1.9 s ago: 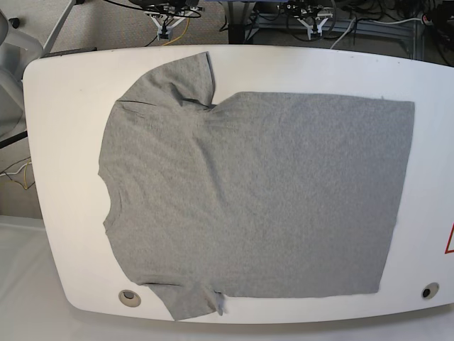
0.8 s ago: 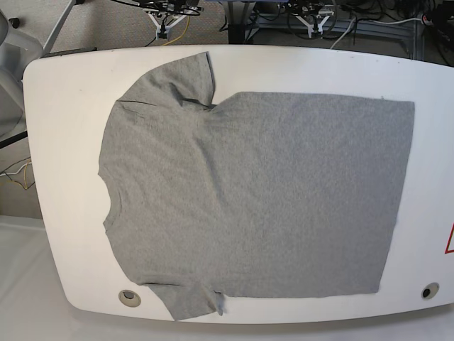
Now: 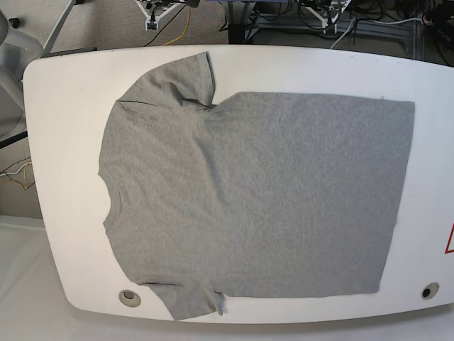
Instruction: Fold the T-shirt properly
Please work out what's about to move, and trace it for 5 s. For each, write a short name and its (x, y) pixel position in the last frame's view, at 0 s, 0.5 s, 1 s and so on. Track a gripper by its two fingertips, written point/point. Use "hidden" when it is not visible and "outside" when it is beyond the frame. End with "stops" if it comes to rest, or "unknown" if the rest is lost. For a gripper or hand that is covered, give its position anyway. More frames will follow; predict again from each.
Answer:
robot's left gripper: (323, 8)/(323, 8) (322, 9)/(322, 9) (333, 4)/(333, 4) (342, 1)/(342, 1) (341, 11)/(341, 11) (348, 22)/(348, 22) (375, 64)/(375, 64) (376, 88)/(376, 88) (383, 116)/(368, 114) (385, 115)/(360, 111) (399, 118)/(374, 114)
robot's right gripper: (167, 8)/(167, 8) (167, 8)/(166, 8) (156, 6)/(156, 6) (154, 10)/(154, 10) (145, 4)/(145, 4) (129, 1)/(129, 1) (129, 41)/(129, 41) (131, 60)/(131, 60) (143, 79)/(133, 78) (156, 91)/(137, 92) (153, 98)/(142, 99)

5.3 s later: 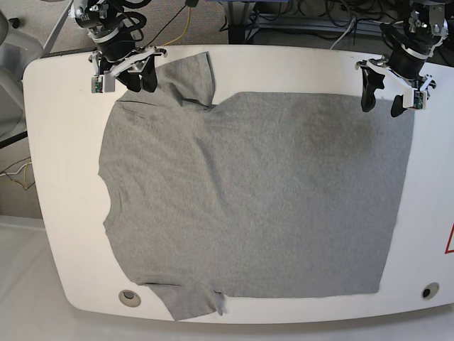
robot's left gripper: (395, 117)/(370, 113) (397, 118)/(372, 115) (402, 116)/(378, 113) (401, 111)/(377, 110) (412, 110)/(389, 110) (417, 109)/(395, 110) (417, 112)/(394, 113) (418, 112)/(396, 113) (436, 103)/(417, 109) (434, 105)/(415, 111) (423, 104)/(403, 108)
robot's right gripper: (155, 92)/(142, 92) (152, 98)/(144, 94) (149, 79)/(142, 74) (159, 77)/(153, 74) (152, 75)/(147, 73) (152, 79)/(148, 76) (157, 78)/(153, 76) (160, 75)/(160, 75) stops

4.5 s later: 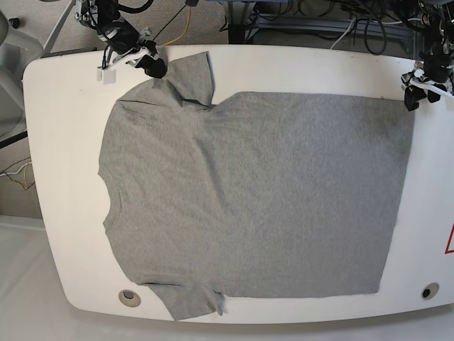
robot's left gripper: (433, 105)/(414, 111) (423, 104)/(403, 108) (415, 101)/(396, 106) (398, 98)/(398, 98) (399, 97)/(399, 97) (400, 100)/(396, 100) (399, 95)/(389, 95) (399, 96)/(384, 95) (409, 104)/(395, 105) (412, 112)/(398, 113) (418, 112)/(402, 116)

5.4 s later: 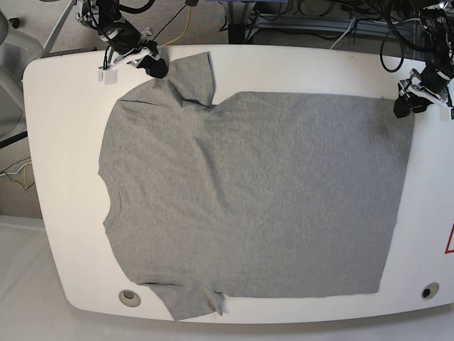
grey T-shirt: (248, 189) (248, 189) (248, 189) (248, 189) (247, 188) (243, 182) (234, 169) (230, 164) stops
robot's left gripper: (416, 112)/(402, 116) (413, 112)/(398, 114) (407, 113)/(402, 113) (406, 113)/(406, 113) (406, 111)/(406, 111) (407, 101)/(407, 101) (406, 79)/(406, 79) (393, 75)/(393, 75) (398, 77)/(398, 77) (430, 83)/(429, 83) (437, 81)/(420, 79)
robot's right gripper: (162, 77)/(161, 76) (162, 76)/(162, 76) (162, 77)/(162, 77) (163, 77)/(162, 77) (162, 77)/(161, 77) (139, 68)/(139, 68) (129, 58)/(129, 58) (141, 59)/(140, 59) (142, 63)/(142, 63) stops

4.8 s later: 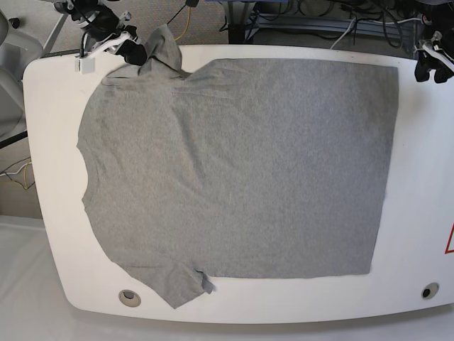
robot's left gripper: (437, 83)/(422, 82) (432, 73)/(417, 73) (425, 64)/(412, 68) (423, 71)/(409, 73) (425, 78)/(409, 79) (424, 85)/(408, 86) (419, 81)/(404, 83) (410, 87)/(396, 88) (403, 88)/(389, 90) (390, 90)/(376, 92) (385, 91)/(372, 93)

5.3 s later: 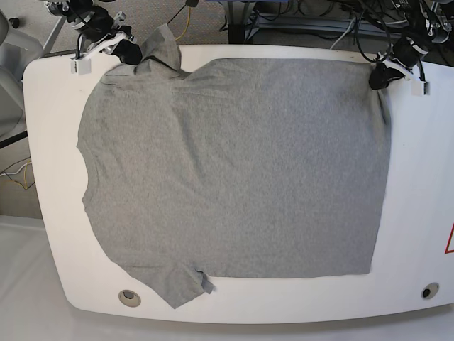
grey T-shirt: (229, 164) (229, 164) (232, 161) (234, 158) (235, 156) (241, 152) (245, 152) (247, 155) (248, 161) (250, 170) (252, 177)
robot's left gripper: (378, 88)/(377, 88) (378, 88)/(377, 88) (379, 85)/(378, 85) (384, 80)/(383, 81) (383, 75)/(382, 75) (392, 72)/(391, 73) (404, 86)/(403, 86) (403, 98)/(402, 98) (405, 109)/(404, 109) (415, 123)/(414, 123) (419, 127)/(418, 127)
robot's right gripper: (137, 64)/(137, 64) (137, 64)/(137, 64) (137, 65)/(136, 65) (136, 65)/(136, 65) (135, 61)/(134, 61) (137, 61)/(137, 61) (138, 67)/(138, 67) (136, 82)/(136, 82) (136, 95)/(135, 95) (134, 114)/(134, 114) (135, 129)/(134, 129)

